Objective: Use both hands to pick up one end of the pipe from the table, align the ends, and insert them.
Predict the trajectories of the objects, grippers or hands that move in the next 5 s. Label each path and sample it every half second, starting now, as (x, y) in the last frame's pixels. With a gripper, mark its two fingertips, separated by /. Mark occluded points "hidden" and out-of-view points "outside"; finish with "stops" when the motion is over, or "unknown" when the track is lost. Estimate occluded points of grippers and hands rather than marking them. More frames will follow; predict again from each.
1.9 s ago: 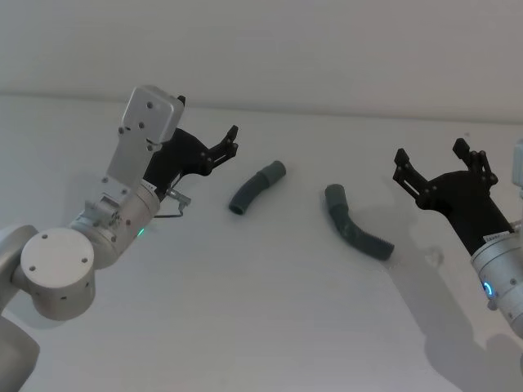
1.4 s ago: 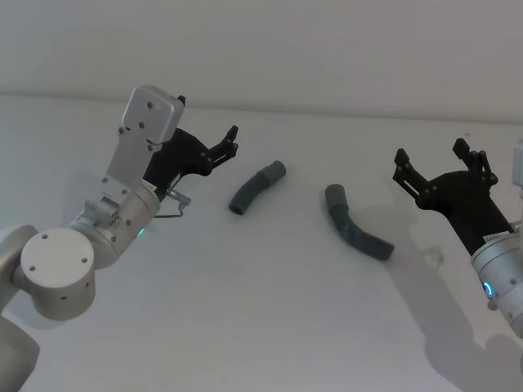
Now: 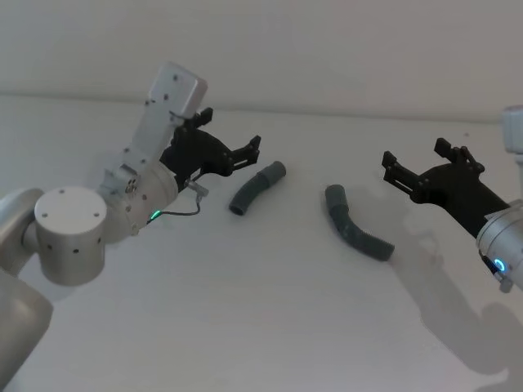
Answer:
robot's left gripper: (213, 113)/(258, 142) (230, 127)/(272, 155) (234, 142)/(274, 169) (232, 152)/(271, 180) (237, 157)/(274, 186) (238, 163)/(275, 192) (240, 162)/(276, 192) (240, 157)/(276, 188) (237, 142)/(274, 172) (234, 145)/(272, 172) (244, 153)/(279, 180)
robot's right gripper: (386, 155)/(437, 140) (372, 164)/(422, 147) (357, 180)/(406, 162) (339, 201)/(385, 178) (329, 216)/(374, 190) (322, 226)/(366, 201) (322, 228)/(366, 203) (321, 229)/(365, 205) (319, 230)/(362, 207) (315, 231)/(358, 207) (314, 230)/(357, 207)

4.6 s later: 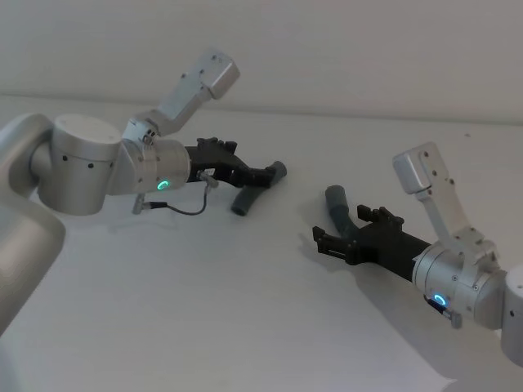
robot's left gripper: (236, 146)/(273, 173) (246, 154)/(281, 181) (251, 157)/(285, 185) (251, 157)/(285, 185) (251, 163)/(284, 192) (251, 166)/(284, 194) (251, 166)/(284, 194) (251, 166)/(284, 194) (253, 168)/(282, 192) (261, 174)/(274, 186) (261, 175)/(273, 185)
robot's right gripper: (315, 230)/(358, 207) (314, 229)/(358, 207) (317, 229)/(360, 206) (318, 225)/(361, 203) (320, 223)/(363, 201) (322, 222)/(364, 201) (324, 221)/(364, 201) (333, 216)/(354, 205) (341, 213)/(349, 209) stops

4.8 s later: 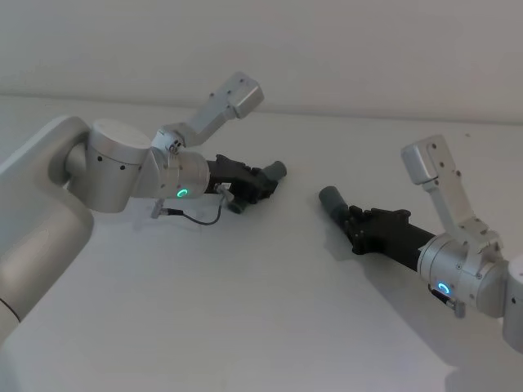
short grey corrugated pipe: (257, 186) (257, 186) (266, 155) (275, 125) (287, 92) (301, 68) (315, 56) (326, 51) (332, 52) (339, 53) (341, 54)
bent grey corrugated pipe: (349, 225) (349, 225) (353, 198) (358, 172) (380, 140) (408, 117) (429, 112) (437, 115) (434, 111) (430, 99) (451, 99)
robot's left gripper: (261, 175)/(273, 185) (261, 175)/(273, 185) (264, 166)/(276, 176) (281, 118)/(291, 131) (299, 79)/(305, 95) (318, 57)/(318, 76) (335, 47)/(328, 68) (347, 46)/(337, 66) (350, 47)/(340, 66) (356, 45)/(350, 66) (357, 44)/(352, 66)
robot's right gripper: (342, 213)/(349, 210) (342, 213)/(349, 210) (339, 205)/(346, 201) (348, 165)/(355, 161) (371, 130)/(378, 124) (398, 115)/(403, 106) (424, 113)/(427, 104) (431, 124)/(433, 114) (425, 116)/(425, 106) (420, 102)/(422, 92) (440, 107)/(441, 97)

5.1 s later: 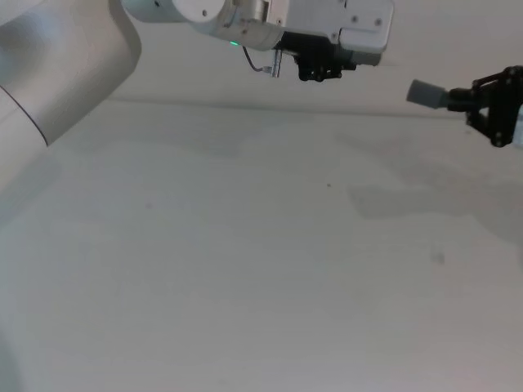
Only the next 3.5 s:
short grey corrugated pipe: (342, 55) (346, 56) (349, 56) stops
bent grey corrugated pipe: (457, 100) (483, 70) (477, 72) (472, 73) (466, 73) (461, 72) (458, 70) (457, 70)
robot's left gripper: (357, 44)/(352, 66) (363, 45)/(358, 67) (370, 46)/(364, 68) stops
robot's right gripper: (448, 105)/(450, 96) (476, 75)/(477, 65) (470, 75)/(471, 65) (465, 79)/(466, 70) (454, 81)/(455, 70) (452, 77)/(454, 67) stops

